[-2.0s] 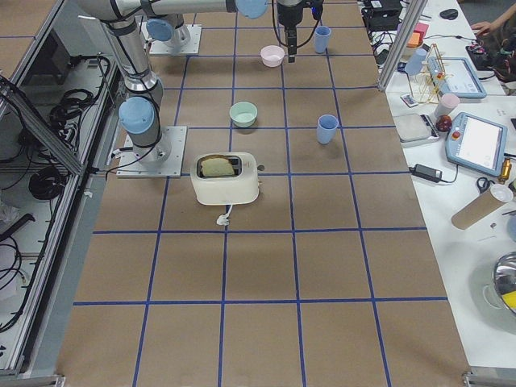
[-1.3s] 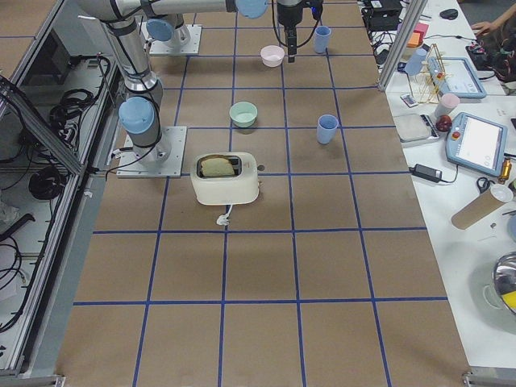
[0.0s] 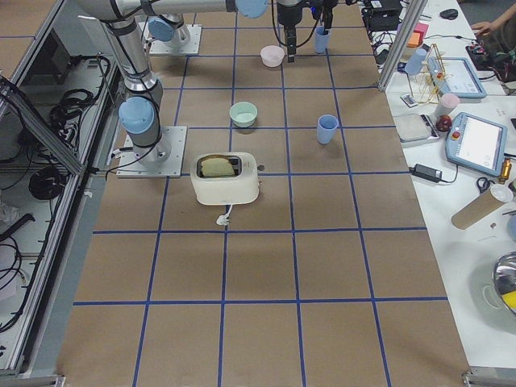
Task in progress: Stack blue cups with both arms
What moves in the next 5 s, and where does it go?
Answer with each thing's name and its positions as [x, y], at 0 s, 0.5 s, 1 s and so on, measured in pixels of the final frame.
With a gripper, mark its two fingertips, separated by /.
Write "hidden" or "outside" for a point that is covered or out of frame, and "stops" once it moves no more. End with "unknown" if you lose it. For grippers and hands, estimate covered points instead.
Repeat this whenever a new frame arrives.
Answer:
blue cup: [322, 40] [322, 40] [318, 45] [310, 56] [300, 66] [287, 74] [285, 76] stops
robot's left gripper: [323, 23]/[325, 34] [323, 31]/[325, 41] [323, 39]/[323, 40] [321, 44]/[321, 44] [299, 67]/[299, 68] [287, 72]/[287, 74] [286, 55]/[286, 65] [282, 12]/[280, 23] outside/[276, 7] outside/[280, 5] outside/[279, 4]
robot's right gripper: [289, 47]/[291, 62] [289, 47]/[291, 62] [289, 47]/[291, 63] [289, 48]/[291, 63] [289, 48]/[291, 64] [289, 48]/[290, 63] [288, 49]/[290, 64] [289, 51]/[291, 67] [308, 70]/[310, 86] [329, 104]/[333, 121] [328, 122]/[331, 137]

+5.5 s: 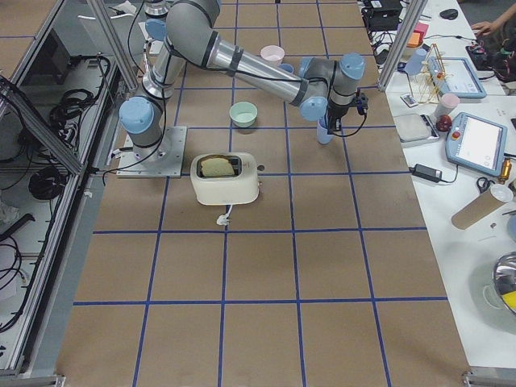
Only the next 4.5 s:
blue cup: [327, 129] [318, 108] [309, 87] [296, 70] [285, 59] [285, 61] [285, 64] [285, 67] stops
robot's right gripper: [329, 128]/[330, 135] [330, 124]/[330, 125] [312, 88]/[312, 89] [289, 62]/[289, 63] [284, 56]/[284, 57] [285, 60]/[285, 60] [286, 61]/[285, 65] [298, 59]/[297, 71] [296, 61]/[299, 77] [282, 45]/[286, 61]

